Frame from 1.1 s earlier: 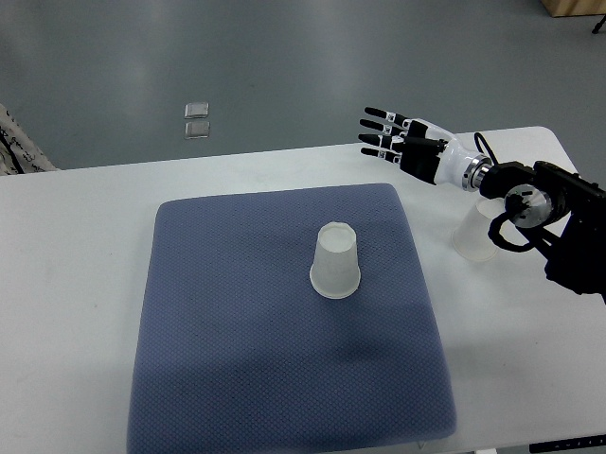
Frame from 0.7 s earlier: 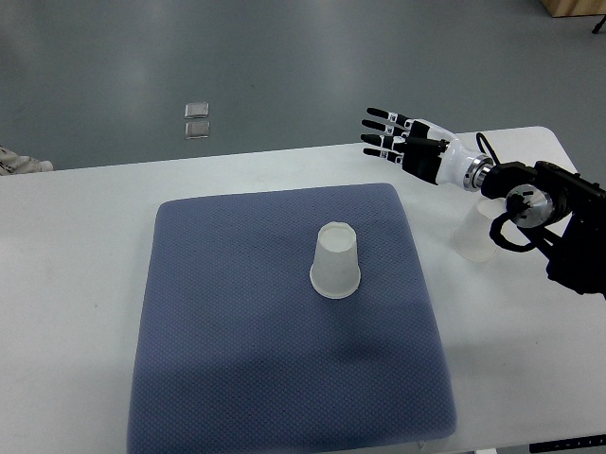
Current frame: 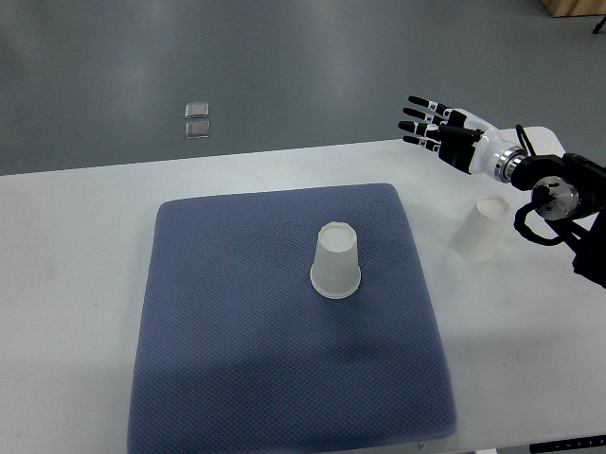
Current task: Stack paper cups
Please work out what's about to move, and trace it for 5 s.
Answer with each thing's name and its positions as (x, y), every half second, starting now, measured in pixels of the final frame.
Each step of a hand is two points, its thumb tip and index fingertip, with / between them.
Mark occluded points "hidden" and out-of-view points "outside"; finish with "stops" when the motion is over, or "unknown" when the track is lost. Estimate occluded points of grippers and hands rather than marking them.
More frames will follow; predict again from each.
white paper cup: (480, 229) (480, 229) (480, 229) (480, 229) (480, 229) (480, 229) (479, 228) (473, 209) (463, 179) (412, 170) (340, 195)
five-fingered robot hand: (427, 133)/(409, 98) (435, 145)/(421, 100) (449, 161)/(434, 106) (478, 198)/(448, 140) (490, 230)/(455, 176) (490, 242)/(457, 188) (486, 238)/(460, 201) (479, 216)/(456, 188) (470, 184)/(446, 159) (422, 175)/(393, 150) (350, 200)/(316, 177)

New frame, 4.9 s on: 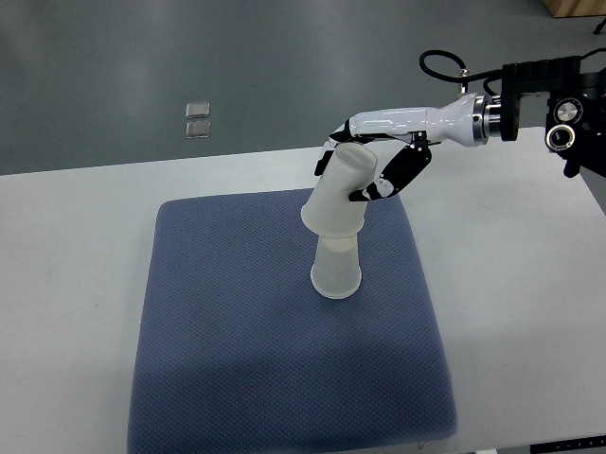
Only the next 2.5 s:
white paper cup: (339, 192) (343, 208) (341, 219) (336, 248) (336, 254) (336, 254)
five-fingered robot hand: (349, 197)/(315, 173) (353, 214)/(319, 192) (357, 222)/(316, 190) (368, 216)/(315, 163) (387, 168)/(360, 112) (430, 150)/(405, 119)

